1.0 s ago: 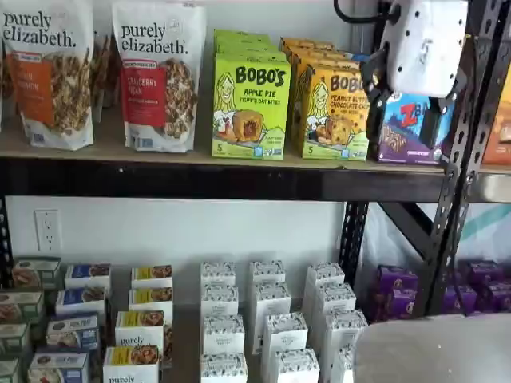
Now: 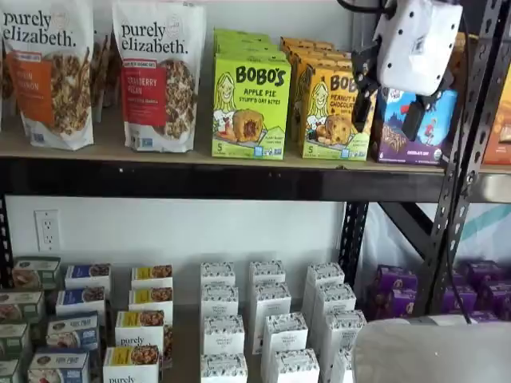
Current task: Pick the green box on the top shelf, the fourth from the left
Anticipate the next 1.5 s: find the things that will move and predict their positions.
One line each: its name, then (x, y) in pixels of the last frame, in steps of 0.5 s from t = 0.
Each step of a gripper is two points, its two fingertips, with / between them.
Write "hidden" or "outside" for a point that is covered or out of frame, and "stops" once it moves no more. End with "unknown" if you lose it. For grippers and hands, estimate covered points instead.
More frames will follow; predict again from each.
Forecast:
white gripper with black fingers: (359, 132)/(410, 140) (346, 114)/(396, 123) (329, 98)/(378, 108) (307, 82)/(354, 93)

